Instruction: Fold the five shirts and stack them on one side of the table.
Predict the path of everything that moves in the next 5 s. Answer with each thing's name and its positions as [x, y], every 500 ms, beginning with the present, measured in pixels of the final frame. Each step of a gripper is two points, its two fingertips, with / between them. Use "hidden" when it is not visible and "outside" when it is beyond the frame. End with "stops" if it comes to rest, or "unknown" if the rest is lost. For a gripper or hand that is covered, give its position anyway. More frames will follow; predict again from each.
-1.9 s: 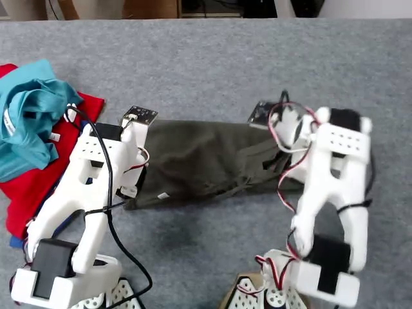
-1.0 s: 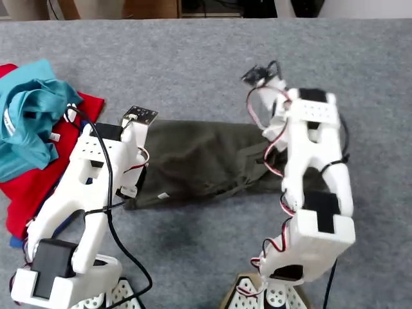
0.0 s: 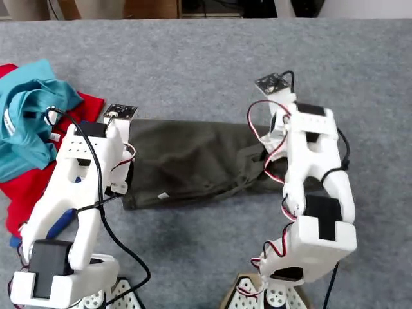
olive green shirt: [222, 162] [222, 162] [222, 162] [222, 162] [222, 162] [219, 162] [239, 160] [259, 158] [272, 158] [272, 159] [273, 161]
left gripper: [113, 189]/[123, 191] [113, 189]/[123, 191] [110, 186]/[126, 187] [105, 174]/[135, 174] [118, 157]/[140, 160] [127, 153]/[134, 154] [188, 150]/[194, 152] [248, 147]/[254, 149] [268, 144]/[276, 147] [228, 141]/[240, 145] [187, 139]/[205, 143]
right gripper: [267, 158]/[282, 162] [269, 165]/[283, 169] [298, 162]/[312, 166] [330, 156]/[344, 160] [326, 156]/[341, 160] [324, 158]/[339, 161] [352, 161]/[366, 165] [379, 164]/[393, 170] [379, 160]/[391, 166] [336, 145]/[348, 151] [293, 131]/[305, 136]

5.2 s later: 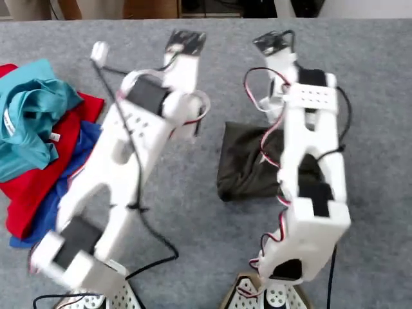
olive green shirt: [273, 162] [273, 162] [273, 162] [273, 162] [273, 162] [274, 164] [274, 164] [274, 165] [275, 168] stops
left gripper: [171, 138]/[191, 142] [153, 161]/[170, 165] [139, 179]/[153, 182] [139, 175]/[153, 178] [136, 173]/[150, 176] [132, 171]/[146, 173] [132, 169]/[147, 171] [129, 167]/[144, 170] [122, 167]/[137, 169] [122, 167]/[137, 169] [131, 165]/[146, 167]
right gripper: [276, 125]/[288, 129] [291, 141]/[302, 146] [308, 156]/[317, 161] [315, 160]/[325, 165] [280, 155]/[290, 159] [307, 180]/[315, 184] [284, 160]/[294, 164] [281, 163]/[291, 167] [305, 189]/[315, 193] [315, 179]/[324, 184] [307, 210]/[316, 213]

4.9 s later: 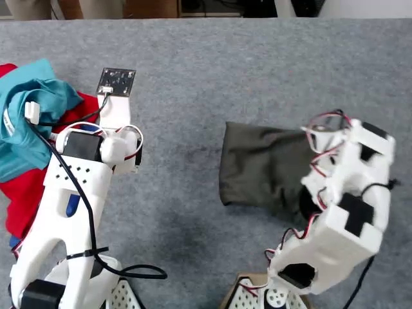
olive green shirt: [276, 170] [276, 170] [276, 171] [276, 170] [276, 169] [276, 168] [276, 167] [290, 155] [313, 139] [325, 136] [330, 138]
left gripper: [122, 166]/[136, 168] [170, 159]/[186, 162] [219, 151]/[235, 156] [235, 138]/[245, 142] [226, 127]/[236, 131] [200, 117]/[214, 121] [165, 121]/[178, 123] [148, 117]/[161, 118] [124, 112]/[139, 112] [66, 123]/[79, 119] [10, 139]/[21, 131]
right gripper: [306, 210]/[315, 214] [311, 208]/[320, 212] [316, 206]/[326, 210] [310, 208]/[320, 212] [316, 201]/[326, 205] [308, 194]/[322, 200] [286, 180]/[305, 187] [311, 167]/[319, 170] [341, 146]/[349, 150] [350, 134]/[361, 138] [347, 129]/[363, 135]

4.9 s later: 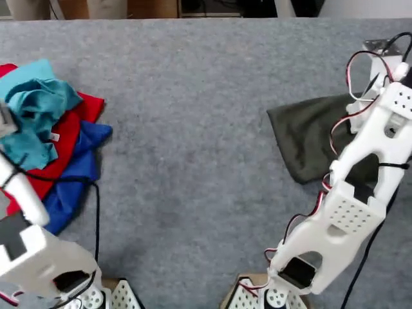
turquoise shirt: [30, 118] [34, 117] [76, 141] [135, 179] [137, 180] [138, 180] [167, 168] [194, 159] [185, 159] [162, 159] [138, 158]
left gripper: [3, 142]/[15, 133] [37, 127]/[45, 124] [105, 170]/[112, 172] [124, 218]/[137, 213] [33, 184]/[53, 165] [8, 203]/[25, 187] [10, 202]/[28, 186] [15, 199]/[32, 183] [15, 197]/[32, 181] [13, 195]/[30, 178] [12, 193]/[28, 176]
right gripper: [348, 129]/[364, 135] [343, 128]/[359, 135] [336, 129]/[352, 135] [301, 132]/[316, 137] [230, 155]/[242, 155] [164, 201]/[172, 198] [220, 154]/[227, 153] [233, 144]/[243, 144] [178, 157]/[191, 155] [138, 153]/[149, 151] [99, 149]/[106, 147]

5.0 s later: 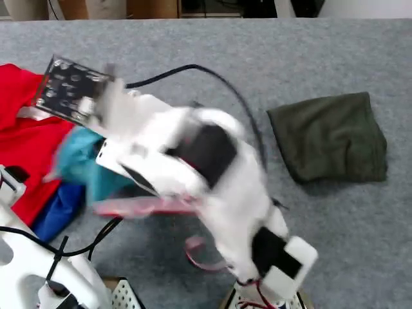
turquoise shirt: [138, 158] [155, 163] [171, 167] [185, 171] [186, 171] [196, 177] [217, 188] [218, 189] [208, 178] [197, 162] [196, 156]
left gripper: [12, 193]/[28, 176] [17, 193]/[35, 176] [23, 192]/[41, 175] [29, 192]/[49, 175] [36, 192]/[57, 173] [60, 184]/[82, 164] [109, 178]/[133, 165] [144, 168]/[171, 162] [154, 141]/[160, 139] [139, 119]/[145, 118] [137, 134]/[146, 130]
right gripper: [99, 149]/[106, 147] [139, 146]/[149, 144] [179, 142]/[191, 140] [213, 143]/[226, 141] [223, 165]/[230, 164] [270, 195]/[278, 197] [313, 201]/[321, 205] [281, 174]/[299, 181] [250, 163]/[271, 167] [235, 143]/[256, 144] [235, 121]/[254, 124]

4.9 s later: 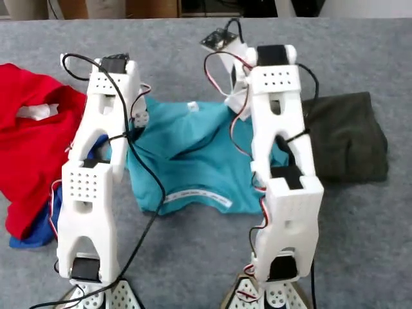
left gripper: [133, 136]/[138, 134] [152, 125]/[177, 115] [156, 115]/[185, 98] [162, 117]/[188, 100] [167, 136]/[188, 120] [173, 136]/[194, 121] [192, 134]/[201, 129] [193, 134]/[199, 130] [189, 125]/[194, 122] [186, 106]/[191, 103] [182, 108]/[187, 106]
right gripper: [236, 117]/[256, 121] [233, 137]/[250, 138] [236, 142]/[245, 142] stops

